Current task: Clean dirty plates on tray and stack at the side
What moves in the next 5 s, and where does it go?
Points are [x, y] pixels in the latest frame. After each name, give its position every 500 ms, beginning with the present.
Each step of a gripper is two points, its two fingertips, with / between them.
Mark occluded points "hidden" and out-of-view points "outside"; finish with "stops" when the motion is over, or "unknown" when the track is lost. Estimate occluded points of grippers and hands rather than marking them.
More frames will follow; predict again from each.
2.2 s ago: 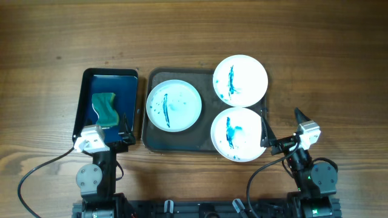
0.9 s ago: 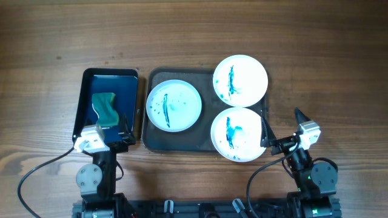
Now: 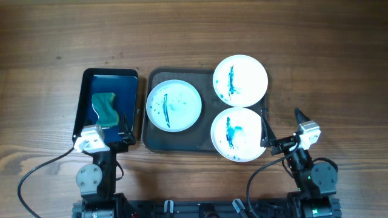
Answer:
green sponge: [105, 110] [105, 110] [105, 110] [105, 111] [105, 111] [105, 111] [105, 111] [106, 112] [106, 109] [107, 104] [135, 100]
pale blue plate: [174, 105] [174, 105] [174, 105] [174, 105] [174, 105] [175, 106] [175, 106] [166, 102] [164, 100] [164, 100] [169, 101]
robot's left gripper: [90, 119]/[121, 114] [95, 119]/[126, 115] [101, 87]/[131, 82] [99, 95]/[128, 84] [98, 101]/[125, 88] [98, 103]/[125, 90] [97, 101]/[125, 87] [96, 115]/[123, 103] [97, 110]/[112, 103] [108, 113]/[108, 113] [146, 90]/[147, 89]
robot's right gripper: [263, 117]/[294, 109] [265, 115]/[296, 106] [251, 75]/[280, 71] [200, 88]/[215, 86] [199, 99]/[207, 97] [195, 95]/[205, 94] [198, 101]/[206, 101] [189, 100]/[190, 100] [189, 99]/[189, 99] [189, 99]/[189, 99] [198, 101]/[199, 101]

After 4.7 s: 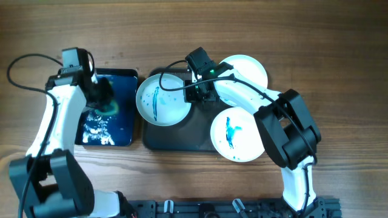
green sponge: [107, 102] [154, 100] [181, 100] [173, 100] [188, 102] [191, 99] [184, 100] [170, 102] [153, 81] [141, 71] [141, 71]
pale blue plate: [164, 100] [172, 101] [176, 99] [174, 98] [174, 98] [175, 96] [175, 98] [173, 100] [176, 98] [199, 82] [199, 74]
robot's left gripper: [105, 100]/[105, 100] [161, 96]/[161, 96] [183, 100]/[183, 100] [191, 99]/[191, 99] [191, 102]/[191, 102] [178, 104]/[178, 104] [169, 86]/[170, 86] [196, 99]/[196, 99] [154, 81]/[154, 81] [140, 70]/[140, 70] [140, 70]/[140, 70]
robot's right gripper: [189, 99]/[189, 99] [199, 101]/[199, 101] [201, 97]/[202, 97] [198, 97]/[198, 97] [198, 98]/[199, 98] [198, 98]/[198, 98] [198, 96]/[199, 96] [198, 97]/[198, 97] [199, 98]/[199, 98] [223, 81]/[224, 81] [221, 73]/[222, 73]

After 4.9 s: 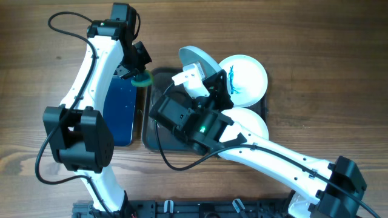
green sponge: [141, 71] [141, 71] [142, 71] [146, 75] [160, 90] [166, 97] [172, 90] [180, 97] [160, 79] [145, 63] [145, 63]
pale blue plate: [202, 69] [186, 94] [180, 100] [176, 103] [177, 96] [178, 93] [177, 93] [177, 94] hidden [199, 72] [242, 61]
robot's left gripper: [140, 70]/[140, 70] [140, 70]/[140, 70] [140, 70]/[140, 70] [145, 70]/[145, 70] [166, 100]/[166, 100] [176, 96]/[176, 96] [182, 92]/[182, 92] [169, 104]/[169, 104] [146, 60]/[146, 60] stops
robot's right gripper: [223, 72]/[223, 71] [212, 93]/[212, 93] [191, 88]/[204, 83] [195, 92]/[195, 92] [203, 96]/[203, 96] [203, 95]/[204, 95] [202, 95]/[203, 95] [201, 94]/[201, 94] [211, 84]/[211, 84] [215, 66]/[215, 66] [226, 76]/[227, 76]

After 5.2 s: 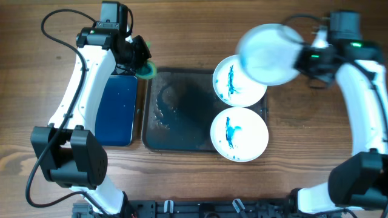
green sponge: [145, 63] [147, 62] [147, 61] [147, 61] [151, 70] [158, 86] [165, 99] [172, 102] [177, 97] [180, 92] [174, 103]
pale blue plate: [270, 54] [298, 98] stops
white plate: [240, 81] [240, 81] [240, 81] [240, 82] [224, 86] [198, 92] [177, 97] [177, 97] [174, 94] [173, 96] [171, 106]
robot's left gripper: [144, 60]/[144, 60] [145, 59]/[146, 59] [146, 57]/[146, 57] [146, 57]/[146, 57] [146, 58]/[146, 58] [155, 74]/[156, 74] [164, 99]/[164, 99] [178, 100]/[178, 100] [183, 100]/[183, 100] [181, 92]/[181, 92] [168, 100]/[169, 100]
robot's right gripper: [299, 66]/[300, 66] [318, 111]/[324, 117] [254, 76]/[264, 76] [261, 82]/[267, 81] [237, 76]/[237, 76] [204, 98]/[204, 98] [201, 98]/[202, 98] [204, 97]/[204, 97] [198, 99]/[199, 99] [197, 102]/[197, 102] [196, 103]/[196, 103]

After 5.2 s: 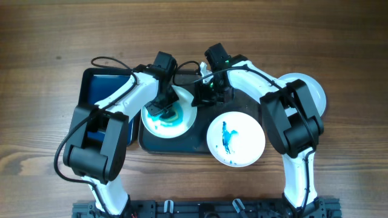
green sponge: [169, 111] [162, 98] [158, 100] [164, 101] [168, 99] [169, 98] [162, 94] [141, 75] [135, 77] [129, 79] [126, 80]
white plate: [169, 112] [174, 99] [176, 97] [175, 94] [174, 94] [174, 94] [174, 94] [175, 94] [179, 94] [182, 94] [221, 93]
robot's left gripper: [165, 110]/[165, 110] [161, 100]/[161, 100] [156, 101]/[156, 101] [164, 99]/[164, 99] [180, 101]/[180, 101] [183, 92]/[183, 92] [178, 98]/[178, 98] [129, 73]/[129, 73] [126, 75]/[126, 75] [125, 78]/[125, 78] [123, 78]/[124, 78]
robot's right gripper: [193, 105]/[193, 105] [198, 101]/[199, 101] [197, 88]/[202, 88] [200, 94]/[200, 94] [200, 94]/[200, 94] [199, 94]/[200, 94] [199, 94]/[199, 94] [203, 92]/[204, 92] [199, 74]/[199, 74] [202, 70]/[202, 70] [301, 76]/[301, 76]

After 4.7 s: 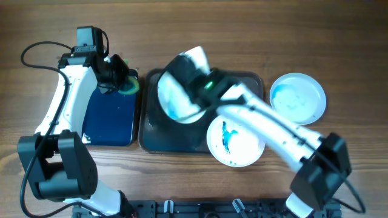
green sponge: [127, 80] [126, 80] [125, 81] [125, 81] [125, 81] [125, 81] [125, 81] [125, 81] [128, 81] [136, 82] [142, 82]
white plate: [184, 94] [245, 92] [291, 92] [295, 95] [297, 98] stops
white plate: [236, 139] [236, 139] [236, 139] [236, 139] [236, 139] [236, 139] [236, 139] [234, 138] [224, 132] [199, 119] [179, 109]
robot's left gripper: [125, 78]/[125, 78] [123, 78]/[123, 78] [122, 78]/[122, 78] [122, 78]/[122, 78] [122, 78]/[122, 78] [122, 79]/[122, 79] [122, 79]/[122, 79] [122, 79]/[122, 79] [122, 79]/[122, 79] [133, 79]/[133, 79] [139, 79]/[139, 79]
robot's right gripper: [206, 80]/[206, 80] [340, 100]/[340, 101] [311, 105]/[316, 109] [279, 87]/[287, 90] [278, 95]/[285, 97] [283, 105]/[290, 108] [263, 139]/[270, 141] [260, 146]/[260, 146] [252, 110]/[252, 110] [213, 105]/[213, 105] [198, 97]/[207, 96]

